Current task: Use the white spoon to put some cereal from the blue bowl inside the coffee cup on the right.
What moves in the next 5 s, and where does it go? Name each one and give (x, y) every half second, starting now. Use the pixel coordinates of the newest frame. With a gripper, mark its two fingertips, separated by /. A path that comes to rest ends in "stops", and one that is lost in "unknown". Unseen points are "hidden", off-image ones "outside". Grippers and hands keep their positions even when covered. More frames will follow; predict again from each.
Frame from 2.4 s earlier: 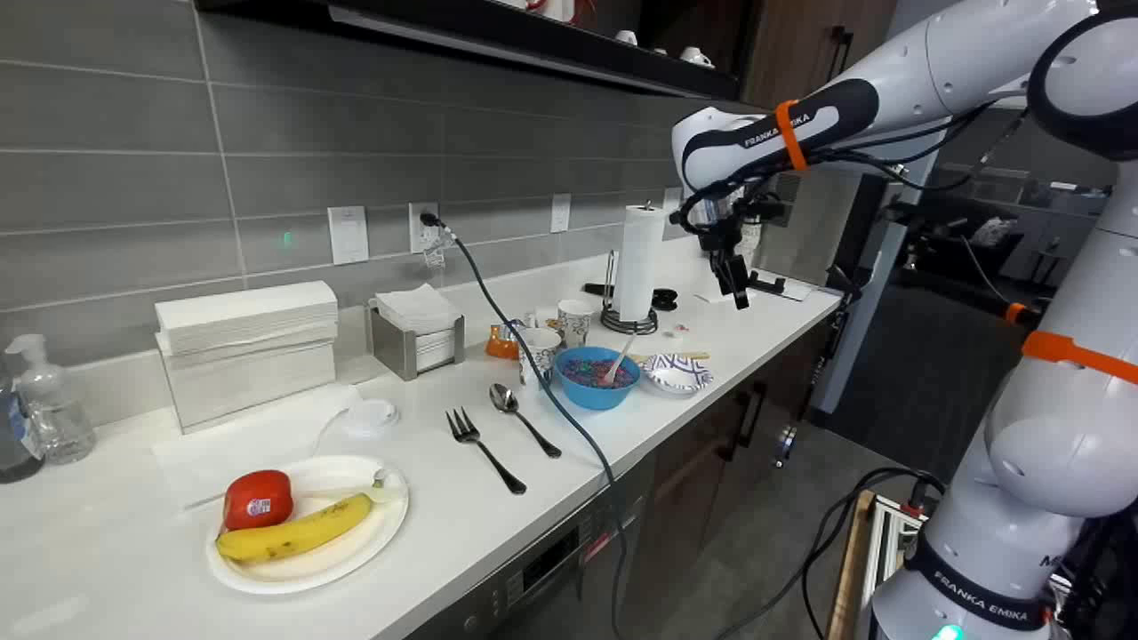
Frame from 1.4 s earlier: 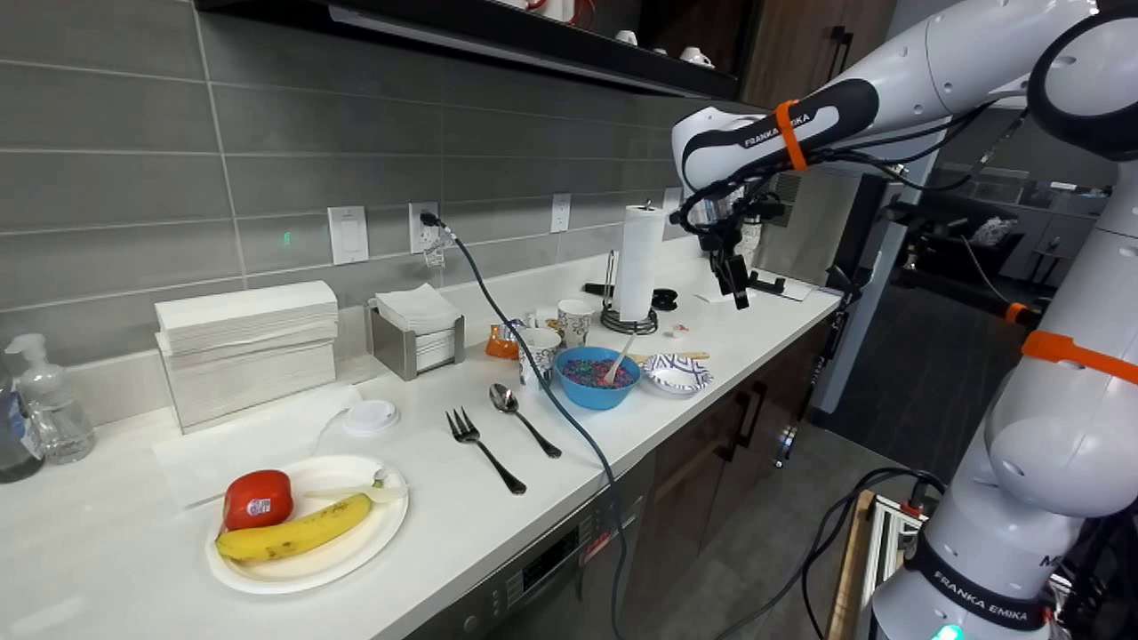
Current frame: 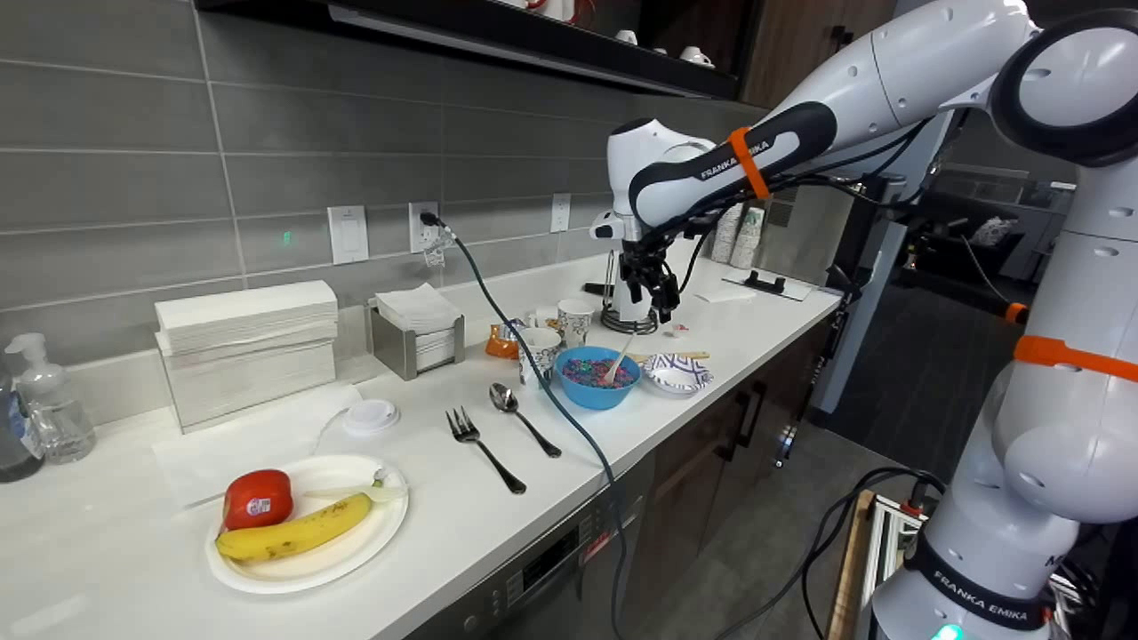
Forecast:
gripper: (637, 303)/(663, 321) (636, 307)/(661, 325) (625, 329)/(648, 347) (615, 334)/(637, 353) (620, 349)/(633, 360) (620, 350)/(631, 359) stops

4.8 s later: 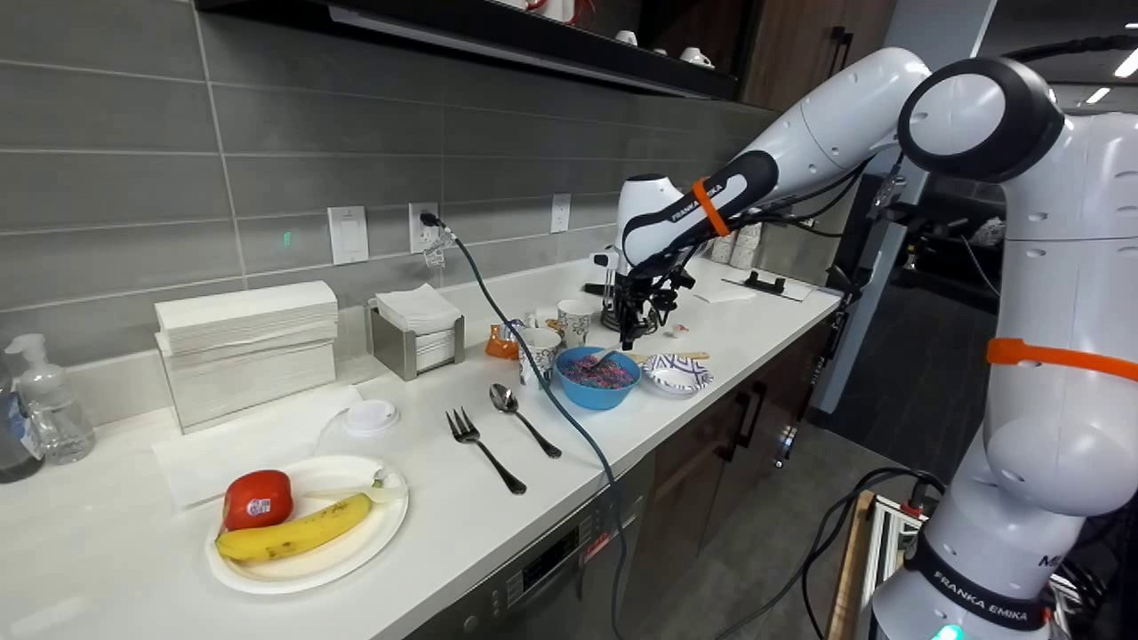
white plastic spoon: (606, 356) (608, 353) (609, 348) (602, 331) (589, 313) (582, 308) (596, 302) (609, 291) stops
gripper: (623, 345)/(625, 349) (626, 353)/(629, 356) (628, 345)/(630, 348) (622, 328)/(625, 331) (610, 308)/(612, 311) (602, 308)/(603, 310) (620, 304)/(620, 306) (631, 294)/(629, 295) stops

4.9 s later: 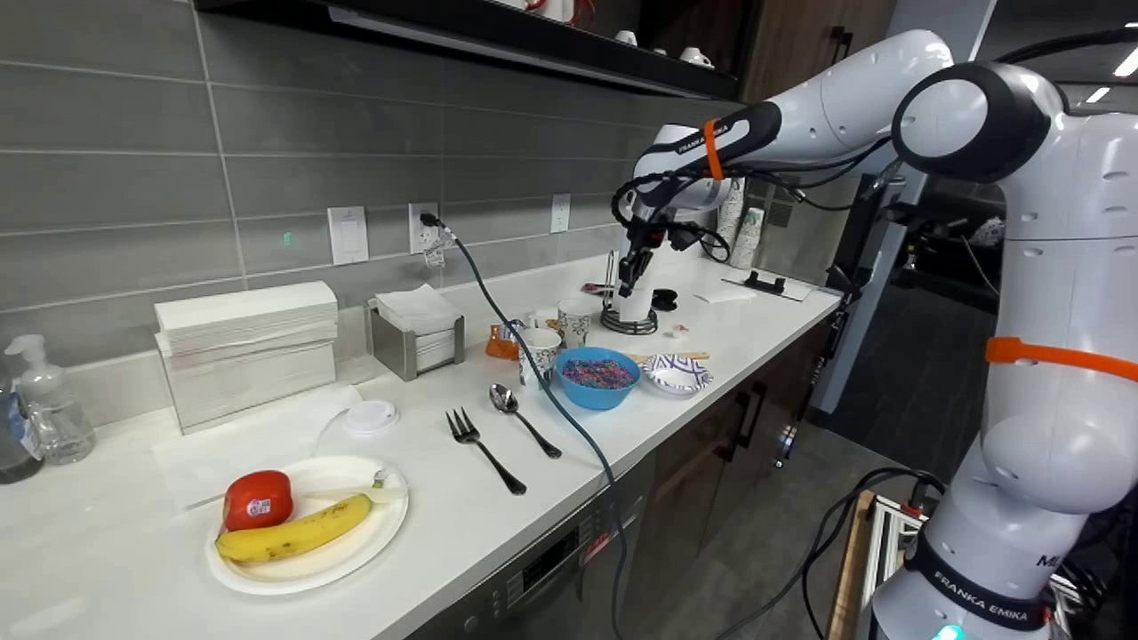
white plastic spoon: (606, 290) (601, 293) (599, 297) (599, 297) (595, 296) (588, 300) (581, 305) (596, 304) (618, 301) (640, 299) (636, 321)
gripper: (625, 294)/(623, 295) (619, 298)/(617, 300) (620, 300)/(618, 302) (620, 297)/(619, 300) (620, 294)/(619, 298) (610, 296)/(609, 301) (605, 296)/(604, 301) (605, 302)/(604, 307) (657, 271)/(655, 274) (673, 288)/(672, 290) (655, 314)/(655, 317)

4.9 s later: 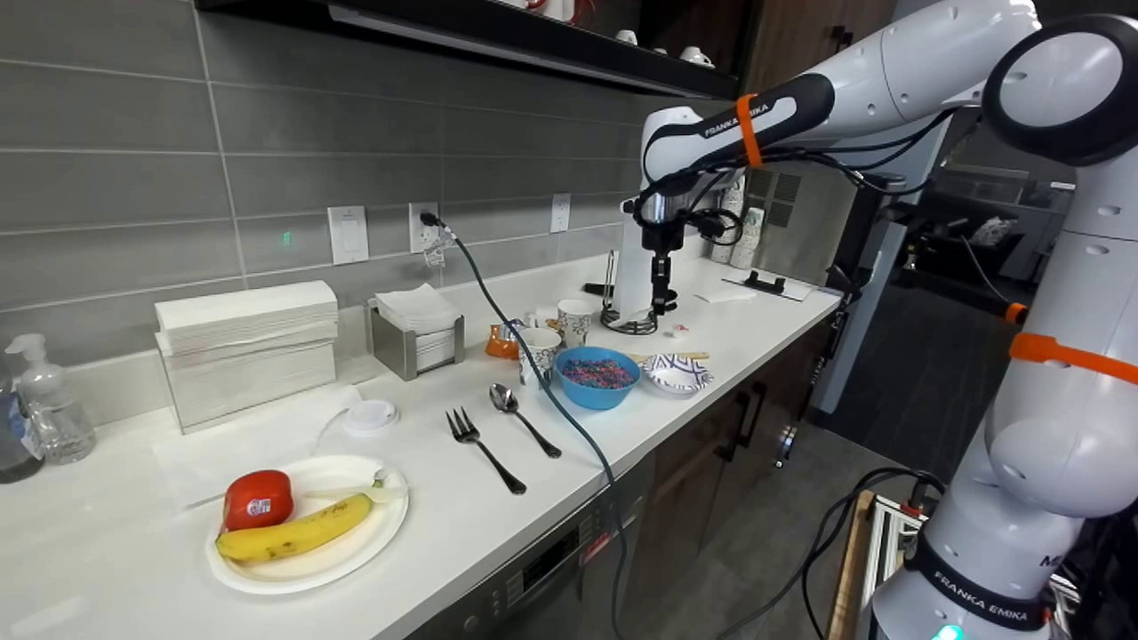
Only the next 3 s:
white plastic spoon: (633, 318) (645, 330) (647, 354) (633, 373) stops
gripper: (658, 312)/(658, 314) (666, 318)/(667, 321) (671, 342)/(671, 344) (655, 367)/(656, 369) (645, 367)/(646, 373) (651, 342)/(652, 350) (671, 309)/(669, 312)

